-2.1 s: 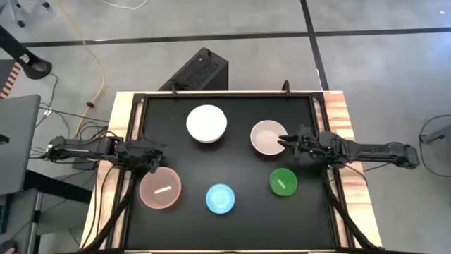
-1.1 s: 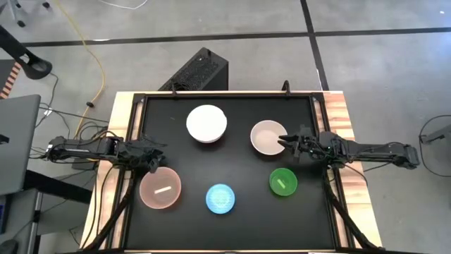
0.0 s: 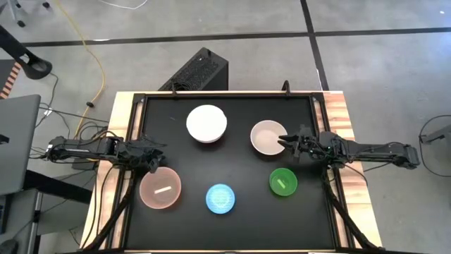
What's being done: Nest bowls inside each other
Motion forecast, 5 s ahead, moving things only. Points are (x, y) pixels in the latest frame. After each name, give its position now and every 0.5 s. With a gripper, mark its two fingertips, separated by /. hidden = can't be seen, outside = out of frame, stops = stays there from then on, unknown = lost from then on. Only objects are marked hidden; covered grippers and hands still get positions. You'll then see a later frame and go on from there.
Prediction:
translucent pink bowl: (160, 188) (160, 188) (160, 188) (160, 188) (160, 188) (160, 188) (160, 188) (160, 188) (160, 188) (162, 186) (170, 173)
left gripper: (167, 145)/(163, 153) (167, 145)/(163, 153) (167, 145)/(163, 153) (167, 145)/(163, 153) (167, 145)/(163, 153) (167, 145)/(163, 153) (168, 144)/(165, 151) (172, 140)/(173, 146) stops
right gripper: (278, 136)/(278, 142) (279, 135)/(278, 139) (279, 133)/(278, 138) (269, 133)/(268, 138) (220, 159)/(221, 170) (189, 174)/(190, 189) (174, 180)/(172, 197) (173, 177)/(172, 193) (173, 178)/(173, 192) (176, 182)/(175, 187) (178, 171)/(176, 176)

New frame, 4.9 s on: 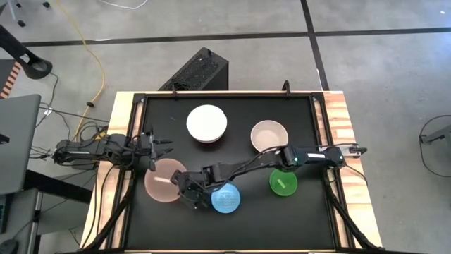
translucent pink bowl: (166, 180) (185, 147) (202, 117) (204, 116) stops
right gripper: (174, 178)/(173, 182) (193, 146)/(191, 150) (205, 123)/(204, 127) (206, 124)/(205, 129) (207, 129)/(205, 133) (204, 128)/(201, 133) (199, 125)/(196, 131) (197, 123)/(192, 130) (201, 124)/(194, 132) (205, 126)/(199, 133) (209, 125)/(208, 129)

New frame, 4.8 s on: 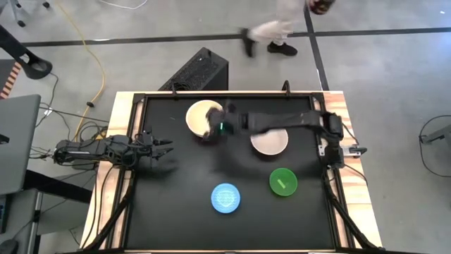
beige bowl: (269, 138) (269, 138) (269, 138) (269, 138) (269, 138) (269, 138) (263, 134) (247, 124) (226, 115) (206, 113) (204, 113)
right gripper: (207, 131)/(205, 137) (212, 115)/(212, 117) (216, 113)/(216, 115) (257, 116)/(259, 120) (274, 123)/(278, 126) (278, 129)/(282, 131) (274, 127)/(276, 130) (258, 116)/(261, 118) (237, 105)/(240, 108) (216, 101)/(219, 104) (214, 101)/(217, 104)

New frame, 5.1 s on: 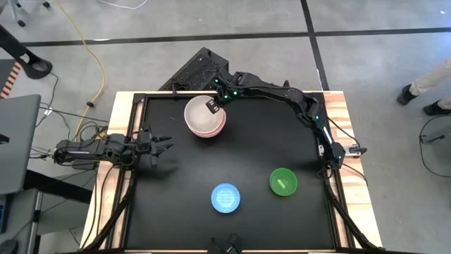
left gripper: (173, 138)/(173, 145) (173, 138)/(173, 145) (173, 138)/(173, 145) (173, 138)/(174, 145) (173, 139)/(174, 146) (173, 139)/(174, 146) (173, 139)/(174, 147) (173, 142)/(174, 149) (174, 145)/(174, 151) stops
right gripper: (214, 102)/(217, 104) (213, 101)/(217, 104) (212, 100)/(218, 104) (205, 108)/(211, 111) (206, 111)/(213, 114) (206, 117)/(214, 119) (218, 163)/(226, 166) (224, 191)/(234, 194) (224, 195)/(235, 198) (222, 194)/(232, 193) (221, 192)/(230, 187)

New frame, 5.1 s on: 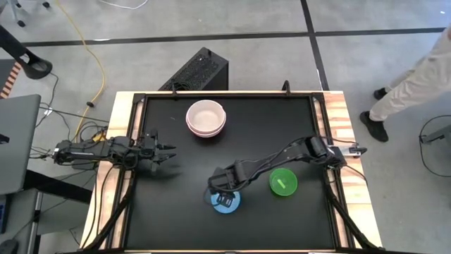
small blue bowl: (225, 198) (225, 199) (220, 194) (212, 167) (205, 119) (202, 114) stops
right gripper: (221, 192)/(230, 186) (222, 191)/(227, 187) (220, 185)/(222, 182) (214, 158)/(217, 157) (212, 113)/(214, 114) (210, 108)/(212, 110) (209, 110)/(211, 112) (211, 111)/(213, 113) (210, 111)/(213, 113) (208, 110)/(214, 113) (210, 112)/(216, 115)

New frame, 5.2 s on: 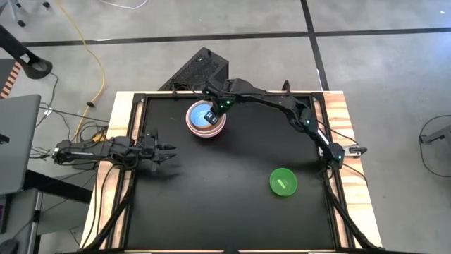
right gripper: (211, 113)/(217, 116) (220, 109)/(226, 113) (229, 105)/(235, 109) (238, 102)/(244, 106) (235, 110)/(239, 114) (220, 112)/(221, 115) (219, 112)/(220, 114) (226, 121)/(228, 124) (244, 143)/(247, 148) (263, 166)/(267, 172) (273, 179)/(279, 187)

